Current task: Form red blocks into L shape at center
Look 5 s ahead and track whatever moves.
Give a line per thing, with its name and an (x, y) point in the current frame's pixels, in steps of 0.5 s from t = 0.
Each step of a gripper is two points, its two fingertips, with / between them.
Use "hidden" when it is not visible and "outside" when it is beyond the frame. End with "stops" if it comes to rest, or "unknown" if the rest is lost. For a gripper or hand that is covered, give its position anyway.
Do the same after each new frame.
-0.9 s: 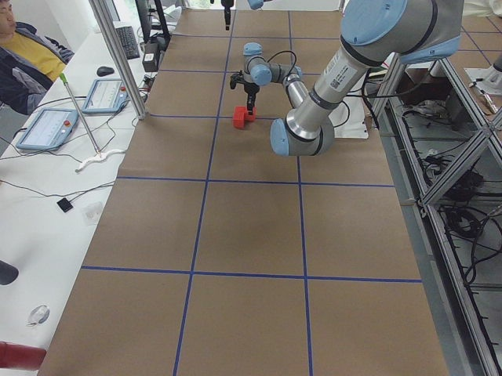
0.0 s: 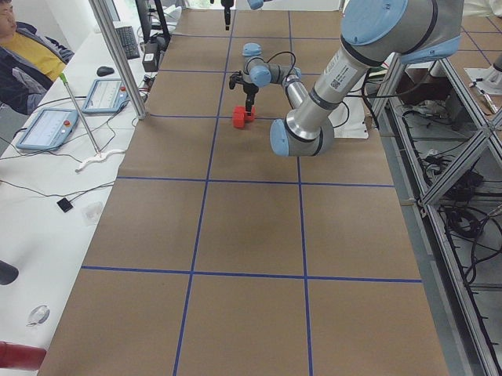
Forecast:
robot's left gripper: (249, 115)/(252, 105) (246, 112)/(250, 101) (230, 124)/(236, 112) (209, 164)/(220, 150) (211, 224)/(220, 204) (236, 266)/(241, 238) (242, 274)/(246, 245) (245, 278)/(248, 248) (249, 280)/(252, 251) stops
robot's right gripper: (227, 31)/(227, 23) (227, 31)/(227, 23) (231, 24)/(231, 17) (241, 10)/(240, 3) (252, 6)/outside (253, 7)/outside (253, 7)/outside (254, 6)/outside stops

